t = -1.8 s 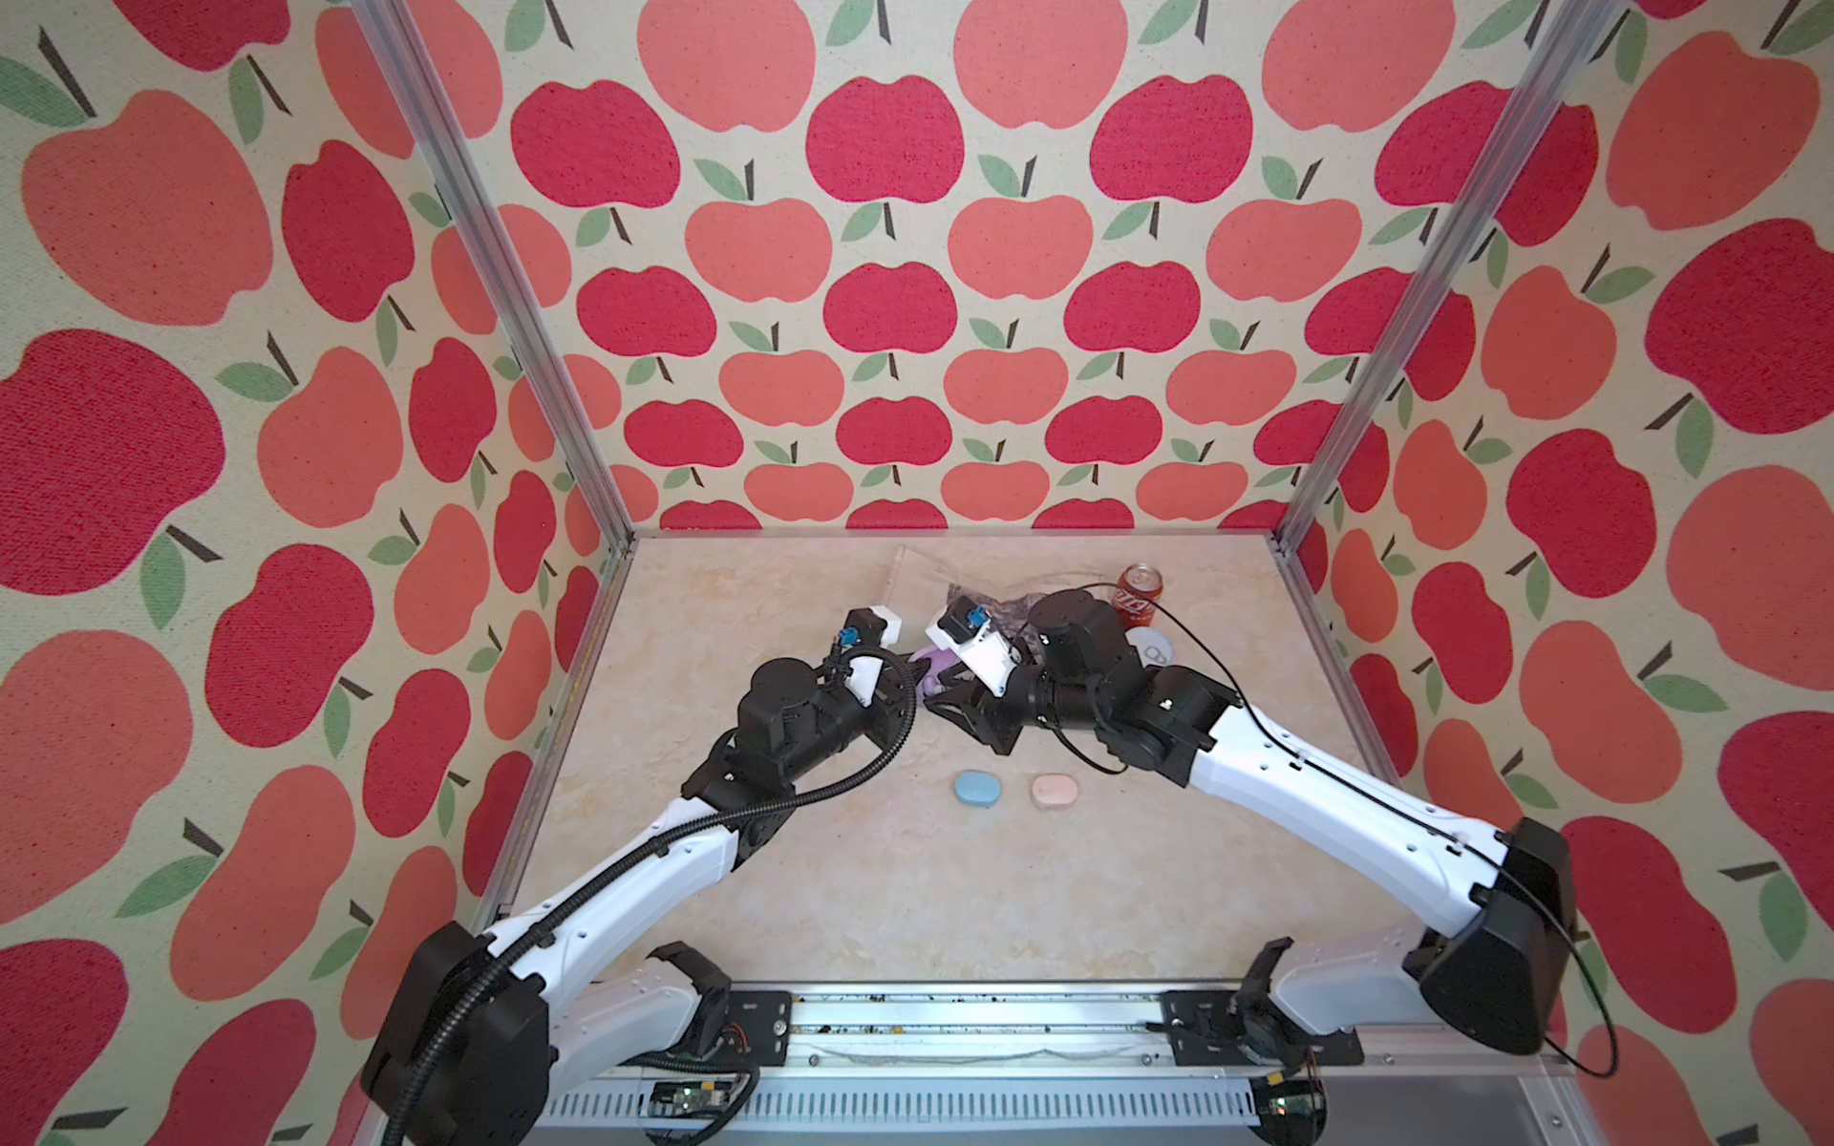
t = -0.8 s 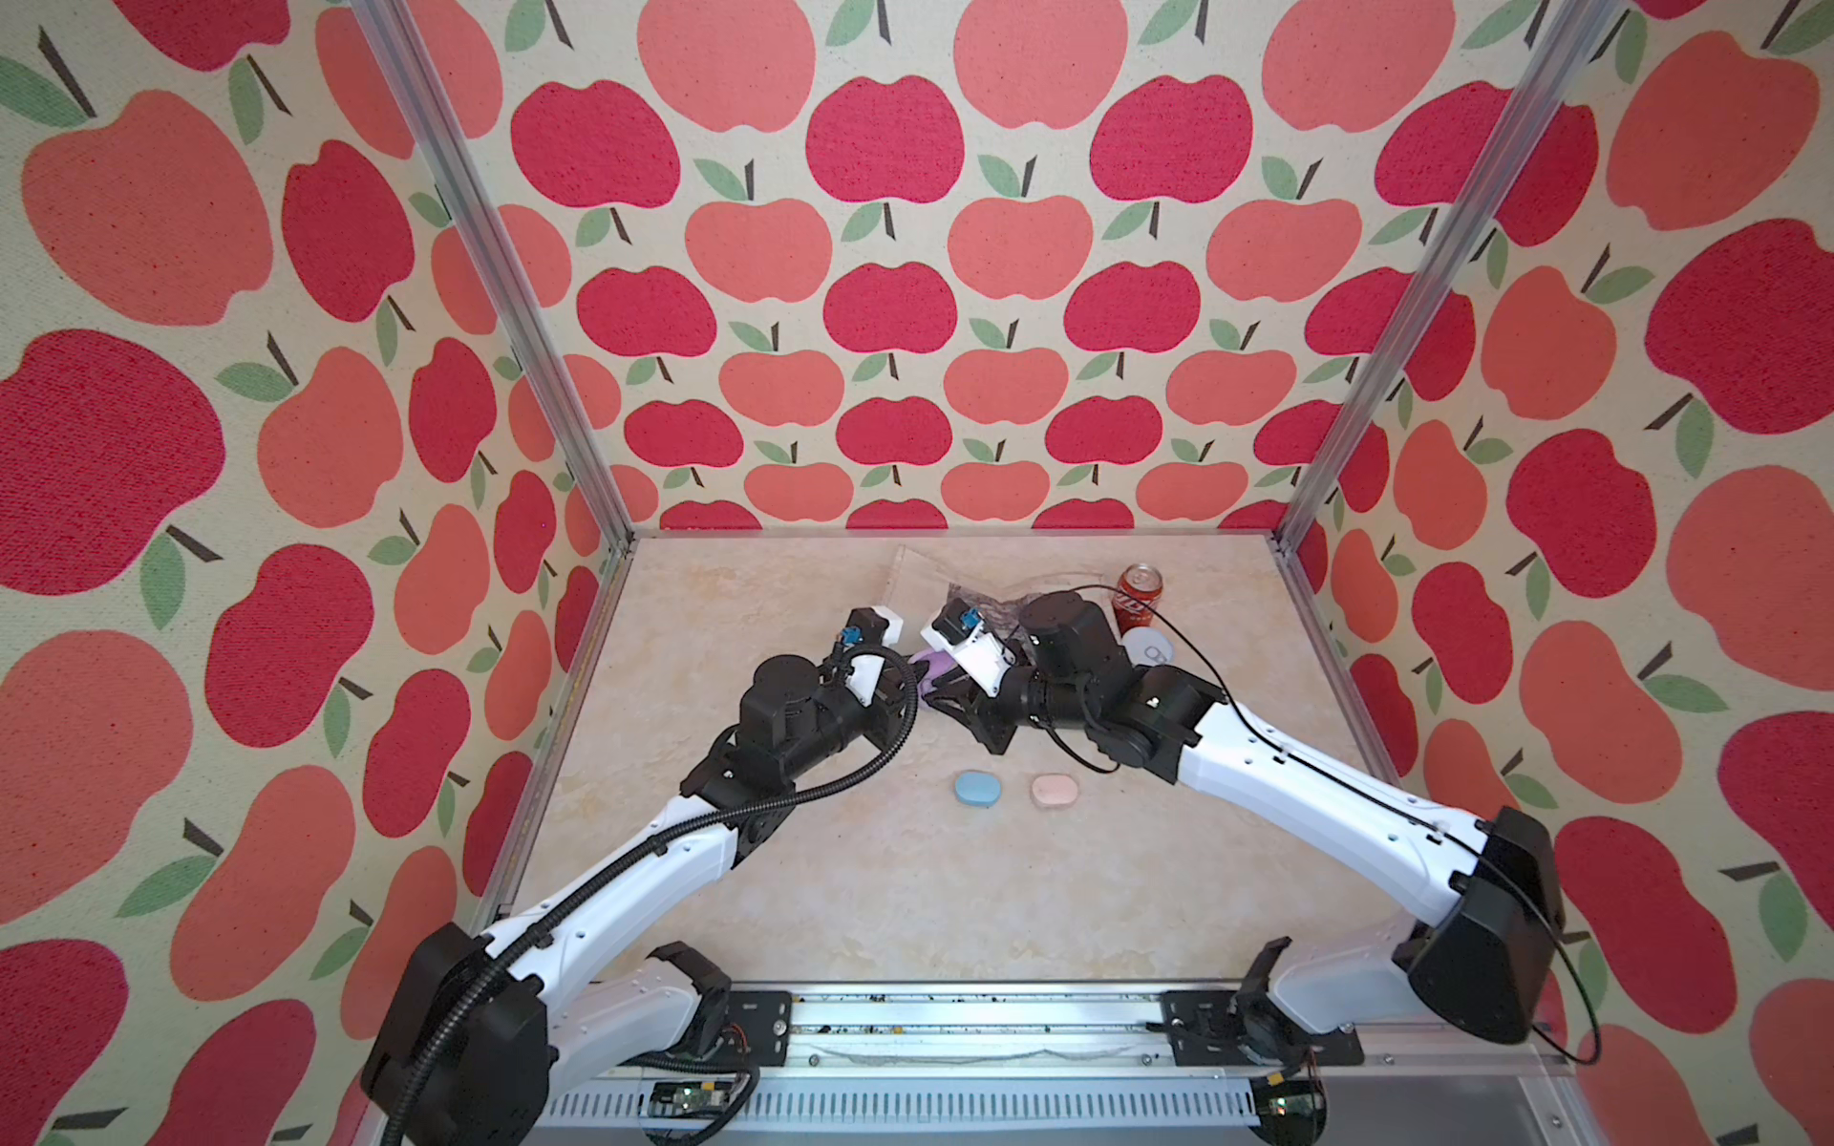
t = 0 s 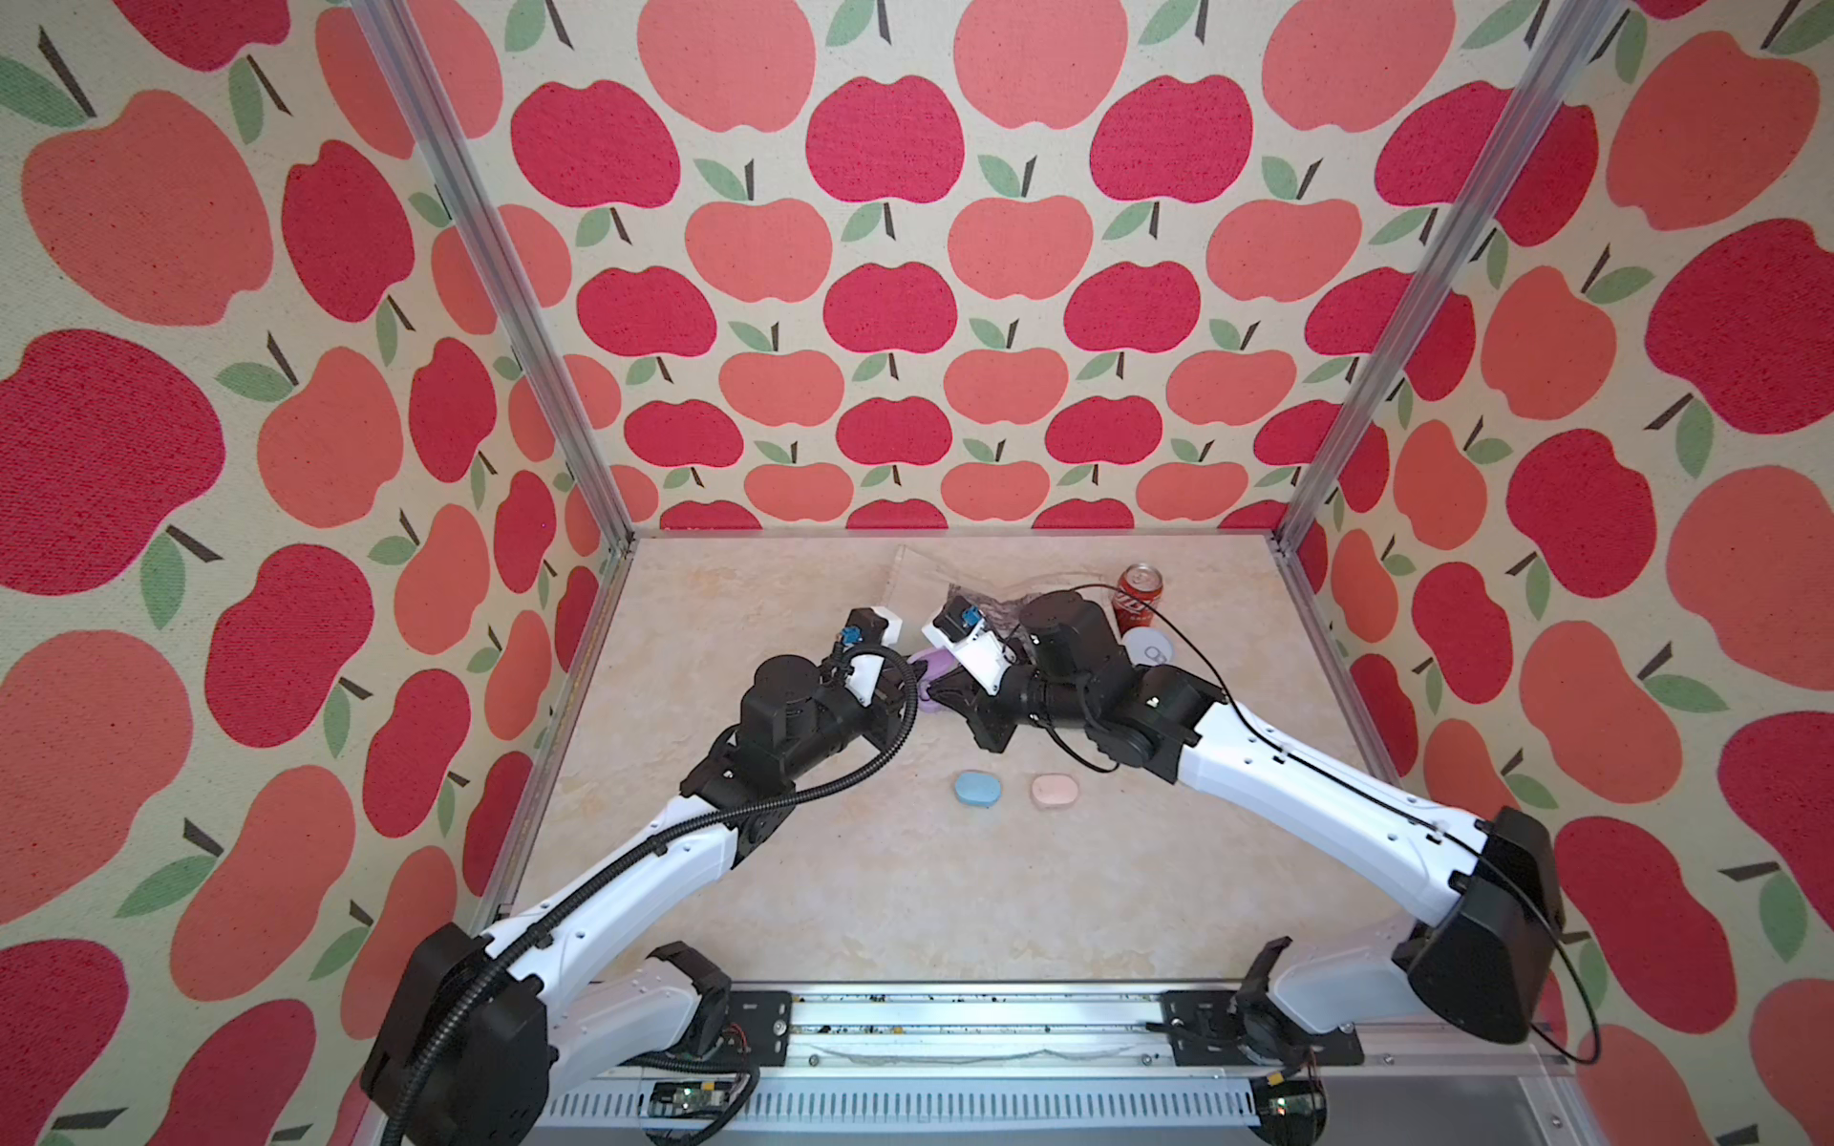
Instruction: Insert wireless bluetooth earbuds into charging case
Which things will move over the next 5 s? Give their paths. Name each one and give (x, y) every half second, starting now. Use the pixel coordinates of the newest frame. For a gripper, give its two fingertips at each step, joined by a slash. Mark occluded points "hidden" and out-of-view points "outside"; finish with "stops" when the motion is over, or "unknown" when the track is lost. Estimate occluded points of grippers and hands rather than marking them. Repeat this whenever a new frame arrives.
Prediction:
purple earbud charging case: (934, 676) (934, 676) (891, 665) (867, 661) (859, 680) (852, 682) (841, 684) (840, 688) stops
robot's left gripper: (920, 661)/(926, 666) (921, 658)/(927, 663) (869, 649)/(875, 652) (845, 646)/(852, 650) (834, 667)/(841, 670) (826, 665)/(833, 668) (814, 668)/(822, 671) (814, 670)/(822, 673) stops
robot's right gripper: (932, 692)/(934, 690) (933, 682)/(935, 681) (991, 735)/(992, 733) (995, 832)/(996, 830) (982, 848)/(984, 844) (991, 818)/(1000, 798) (970, 785)/(992, 769) (987, 815)/(1005, 798) (980, 831)/(1001, 814) (967, 843)/(985, 831) (983, 805)/(1000, 795)

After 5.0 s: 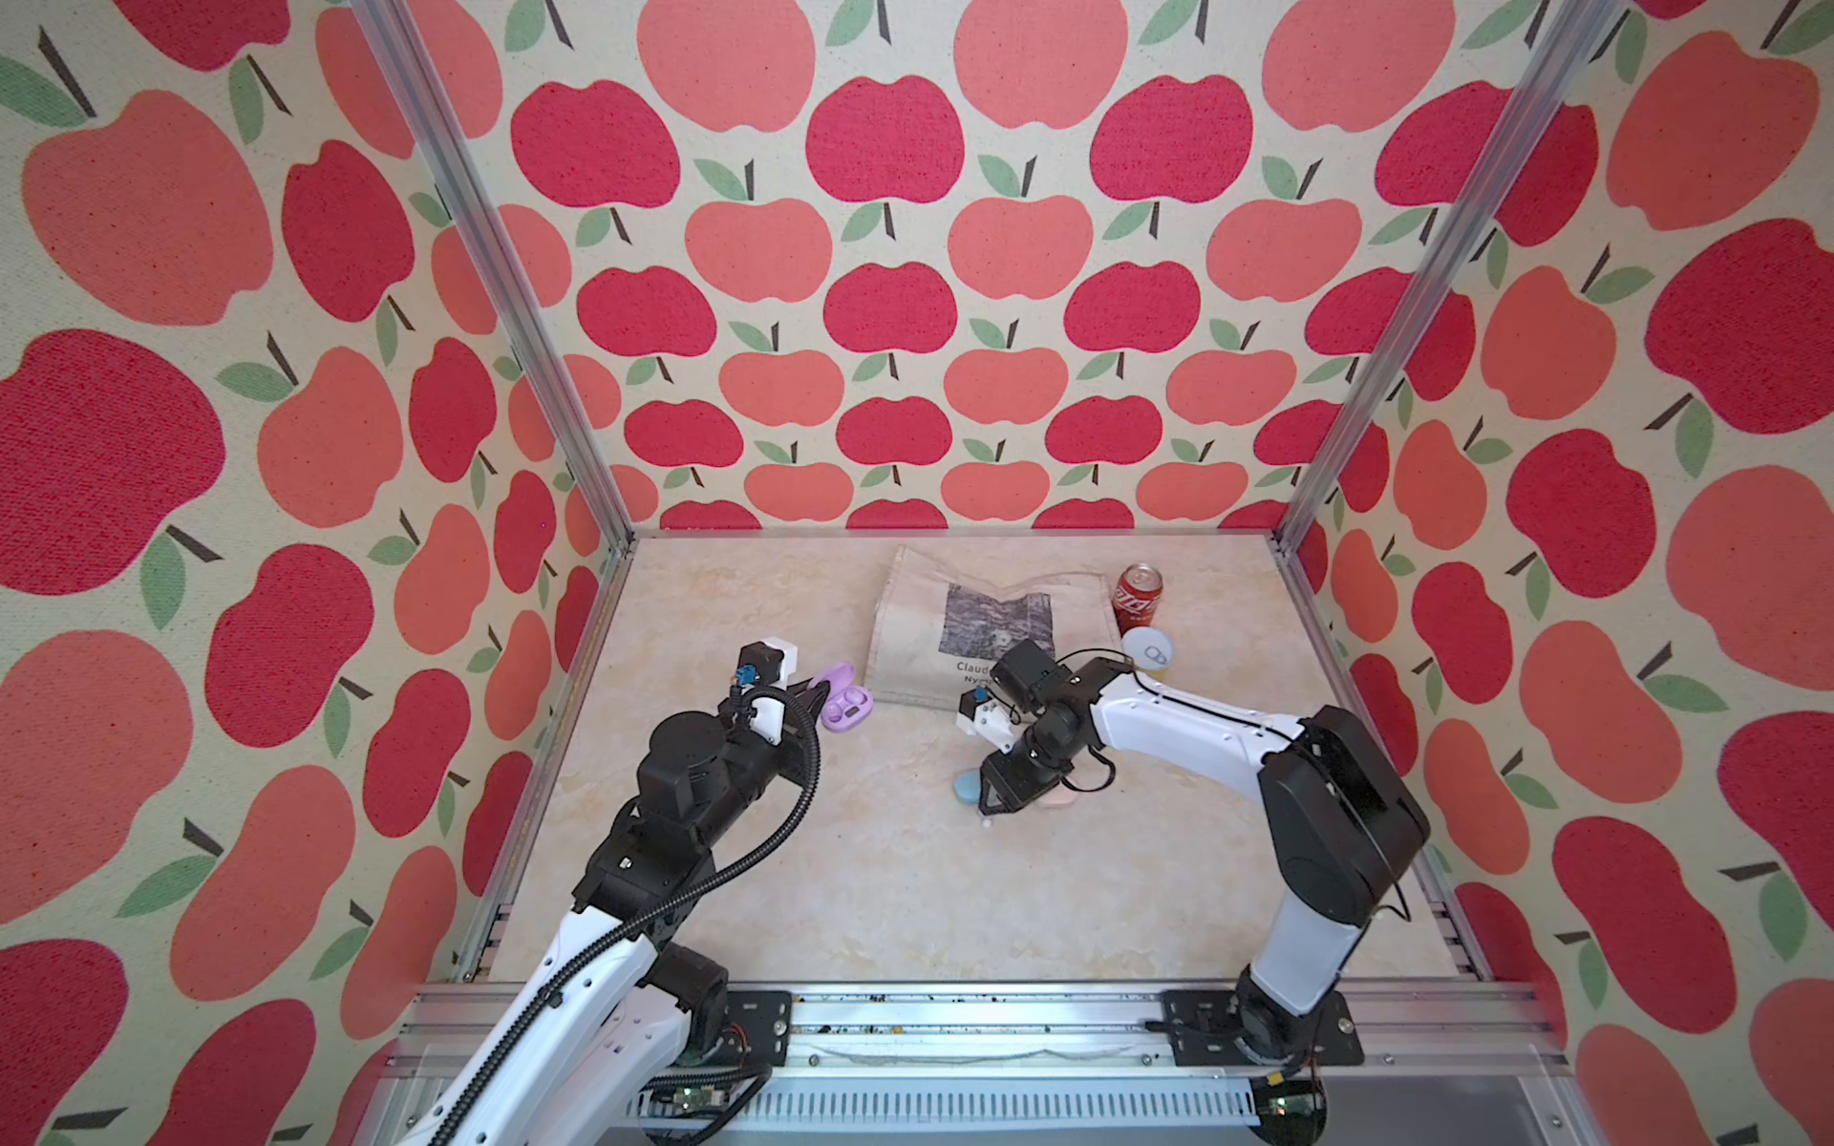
purple earbud charging case: (845, 699) (845, 699) (843, 699) (844, 697) (858, 693) (887, 688) (904, 687) (907, 686) (911, 684) (916, 683) (949, 722)
robot's left gripper: (820, 682)/(827, 685) (819, 682)/(827, 685) (819, 681)/(826, 684) (819, 678)/(826, 682) (828, 680)/(835, 683) (875, 674)/(881, 678) (895, 664)/(901, 668) (898, 661)/(904, 665) (899, 660)/(905, 663) (895, 659)/(901, 663) (940, 686)/(945, 691)
robot's right gripper: (983, 805)/(1000, 795) (978, 810)/(994, 800) (969, 812)/(985, 799) (975, 809)/(984, 800) (978, 814)/(984, 809) (964, 724)/(971, 721) (930, 684)/(937, 682) (912, 677)/(919, 676) (909, 671)/(917, 669) (902, 670)/(920, 665) (990, 632)/(1013, 630)

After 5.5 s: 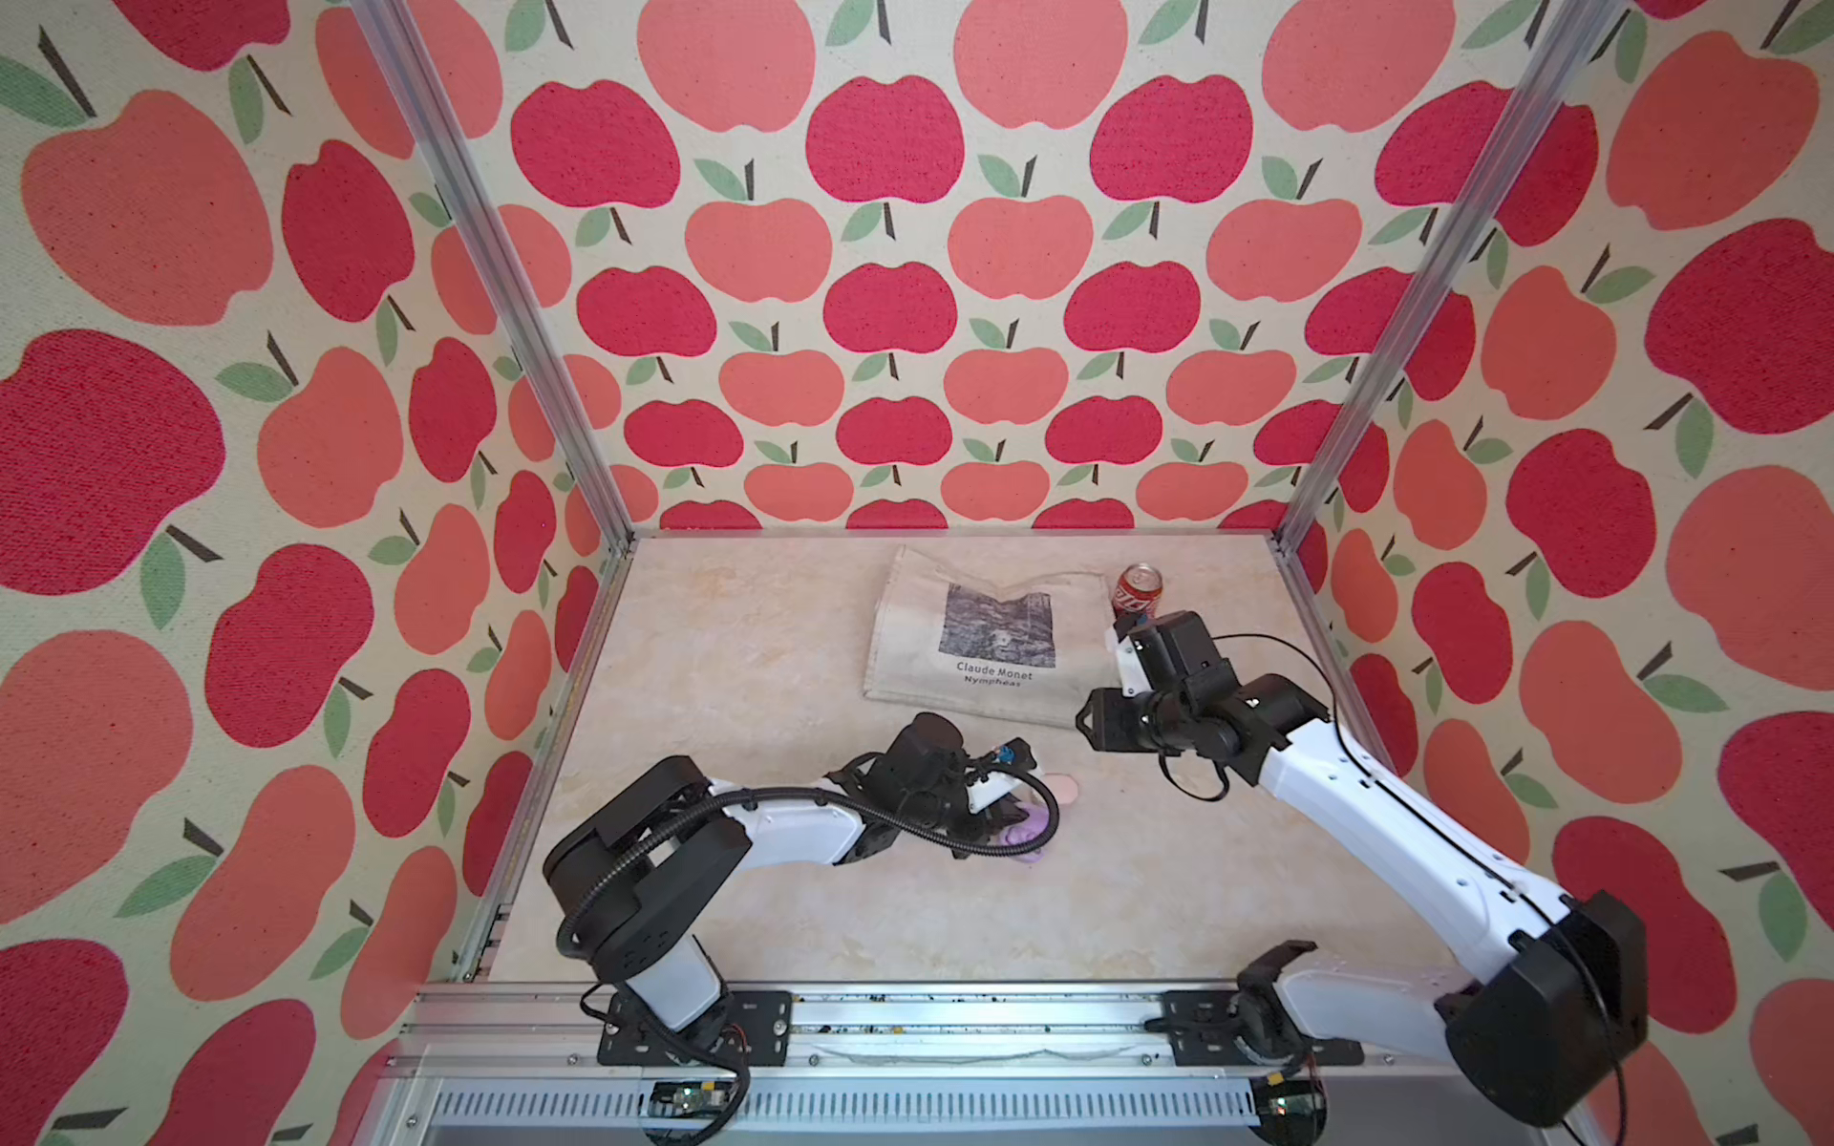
robot's left gripper: (1024, 809)/(1026, 815) (1040, 809)/(1043, 815) (1032, 791)/(1046, 818) (876, 640)/(929, 678) (735, 687)/(800, 690) (715, 705)/(779, 697) (699, 716)/(761, 698) (700, 718)/(763, 700) (701, 719)/(764, 701) (680, 723)/(749, 704) (650, 725)/(722, 707)
robot's right gripper: (1080, 719)/(1108, 720) (1084, 732)/(1113, 733) (1082, 750)/(1112, 751) (1041, 775)/(1069, 771) (1041, 805)/(1067, 796) (1056, 833)/(1082, 824) (1060, 821)/(1087, 811) (1027, 772)/(1058, 761) (1042, 801)/(1068, 788) (1079, 748)/(1109, 740) (1180, 723)/(1223, 717)

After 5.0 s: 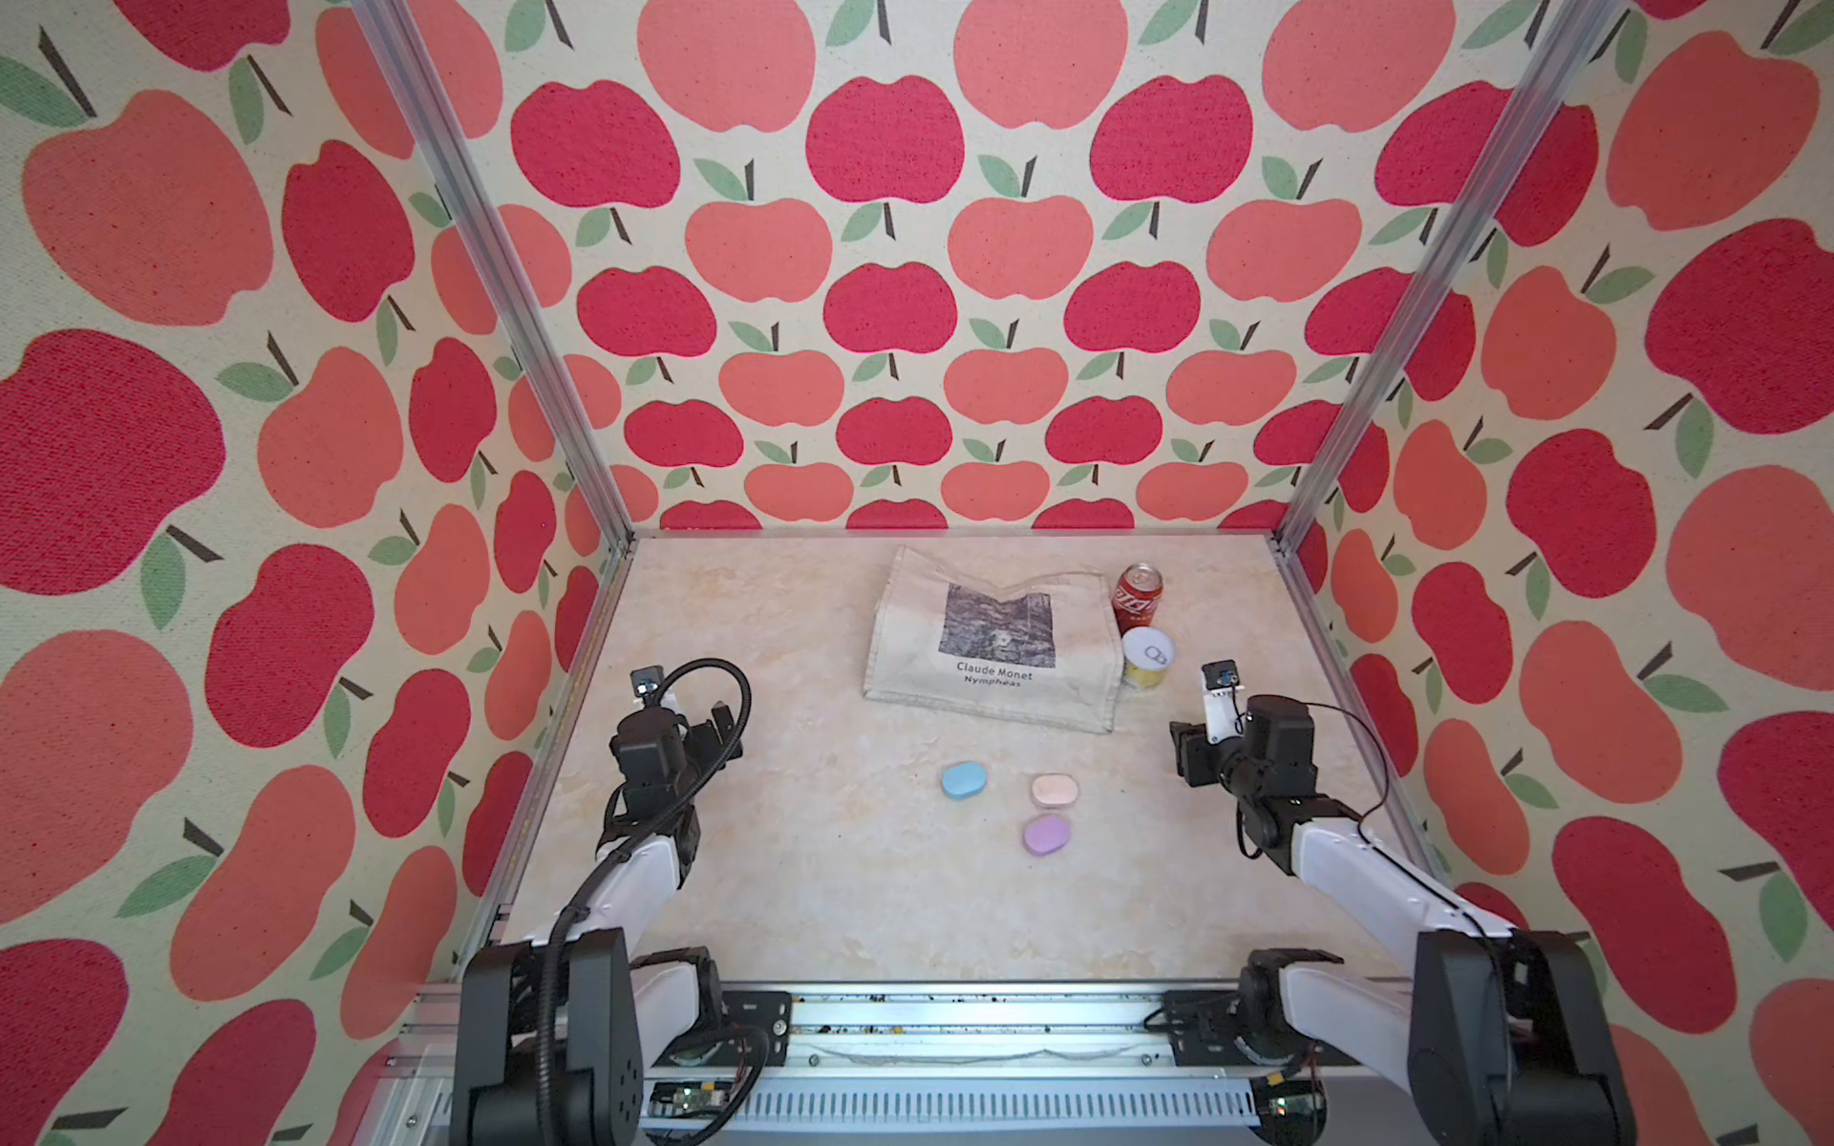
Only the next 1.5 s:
robot's left gripper: (649, 726)/(721, 707) (678, 711)/(744, 701) stops
robot's right gripper: (1178, 721)/(1220, 715) (1183, 685)/(1227, 678) (1165, 696)/(1213, 687) (1161, 678)/(1225, 669)

